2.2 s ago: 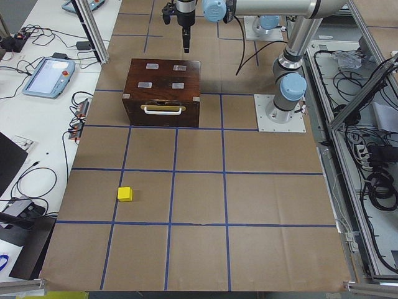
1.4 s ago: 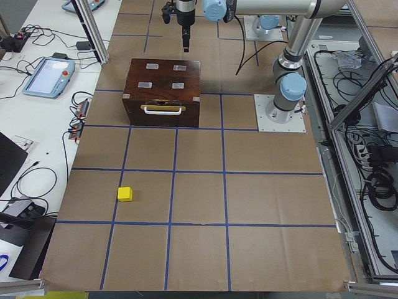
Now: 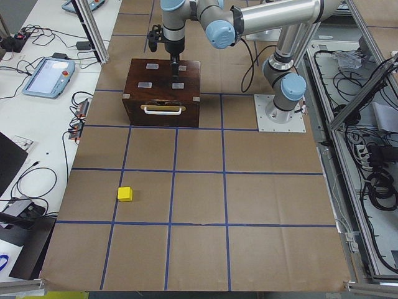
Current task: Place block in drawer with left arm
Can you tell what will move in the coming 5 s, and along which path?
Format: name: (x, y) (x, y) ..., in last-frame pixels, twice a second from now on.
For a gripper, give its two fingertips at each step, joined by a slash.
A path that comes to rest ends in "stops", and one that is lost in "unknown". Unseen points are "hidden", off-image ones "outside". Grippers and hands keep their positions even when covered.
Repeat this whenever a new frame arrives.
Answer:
robot's left gripper: (175, 79)/(176, 64) (173, 98)/(174, 80) (171, 110)/(172, 91) (169, 120)/(169, 100) (167, 125)/(167, 106) (166, 127)/(166, 109) (162, 128)/(163, 110) (161, 130)/(161, 112) (160, 131)/(161, 113) stops

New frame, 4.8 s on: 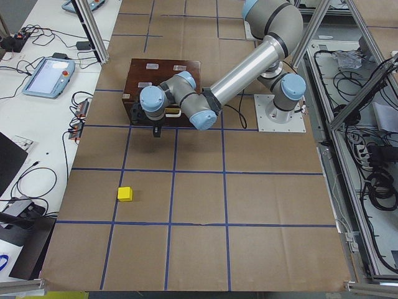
wooden drawer with white handle: (162, 98) (162, 101) (162, 103) (161, 106) (161, 109) (161, 112) (161, 116) (160, 119) stops
robot's left gripper: (159, 133)/(160, 115) (158, 135)/(159, 117) (157, 138)/(158, 120) (157, 141)/(159, 124) (159, 147)/(160, 129) (160, 151)/(162, 133) (162, 155)/(163, 137) (161, 157)/(163, 138) (160, 160)/(163, 141) (157, 159)/(160, 140) (146, 164)/(149, 144)

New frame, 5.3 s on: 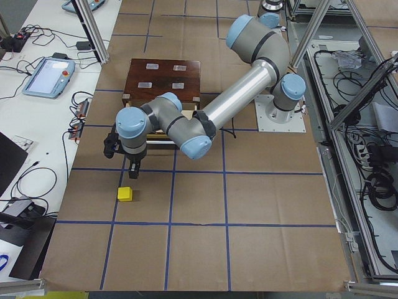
yellow block: (125, 194) (125, 194) (125, 194) (125, 194) (125, 194) (125, 194) (124, 193) (129, 184) (138, 169) (148, 154) (160, 137)
robot's left gripper: (136, 174)/(140, 154) (118, 193)/(122, 172) (119, 198)/(123, 177) (122, 200)/(125, 180) (124, 203)/(127, 184) (125, 204)/(127, 185) (125, 200)/(127, 189) (126, 193)/(128, 181) (137, 178)/(138, 165) (149, 163)/(150, 150) (164, 147)/(163, 135)

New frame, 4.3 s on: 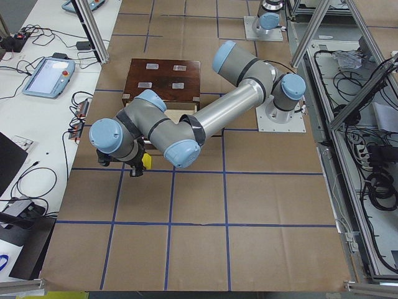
yellow block: (143, 161) (155, 144) (168, 127) (170, 119) (170, 117) (169, 119) stops
robot's left gripper: (144, 168)/(145, 155) (157, 155)/(157, 143) (171, 134)/(170, 122) (173, 123)/(172, 113) (171, 122)/(170, 112) (169, 124)/(168, 114) (166, 123)/(166, 113) (161, 121)/(162, 104) (168, 106)/(168, 89) (177, 78)/(173, 63) (183, 61)/(179, 47)

